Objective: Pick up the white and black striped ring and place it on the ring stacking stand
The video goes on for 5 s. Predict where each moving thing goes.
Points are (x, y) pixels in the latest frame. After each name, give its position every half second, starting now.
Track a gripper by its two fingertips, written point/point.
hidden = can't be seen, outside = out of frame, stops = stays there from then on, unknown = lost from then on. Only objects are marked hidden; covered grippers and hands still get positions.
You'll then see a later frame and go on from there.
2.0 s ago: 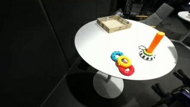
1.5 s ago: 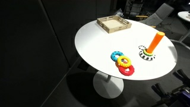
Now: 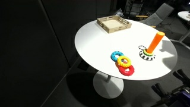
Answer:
gripper: outside/(189, 24) outside/(186, 24) outside/(182, 29) (183, 33)/(171, 36) (172, 38)/(161, 40) (163, 41)/(153, 41) (158, 42)/(148, 42) (154, 44)/(144, 44) (151, 46)/(142, 46) (149, 47)/(140, 47) (148, 47)/(139, 47)

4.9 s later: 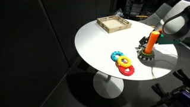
white and black striped ring: (142, 48) (143, 48) (143, 48) (146, 42) (149, 35) (154, 29) (161, 24) (166, 25) (165, 27) (161, 30) (159, 31)
gripper: (148, 47)/(139, 47) (148, 47)/(139, 48) (147, 47)/(140, 47) (148, 42)/(142, 43) (151, 35)/(145, 36) (157, 28)/(150, 29) (165, 24)/(159, 25) (170, 25)/(163, 26) (167, 27)/(160, 29) (164, 30)/(158, 31) (162, 32)/(156, 34)

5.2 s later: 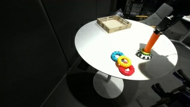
white and black striped ring: (158, 32) (158, 32) (157, 32) (156, 32) (156, 32) (156, 32) (157, 33) (154, 38) (147, 50) stops
gripper: (162, 32)/(156, 34) (161, 31)/(155, 33) (159, 31)/(153, 33) (157, 32)/(152, 34) (158, 32)/(152, 34) (159, 33)/(153, 34) (160, 34)/(154, 36) (162, 33)/(156, 37) (166, 36)/(159, 40) (172, 34)/(164, 39) (182, 30)/(175, 35)

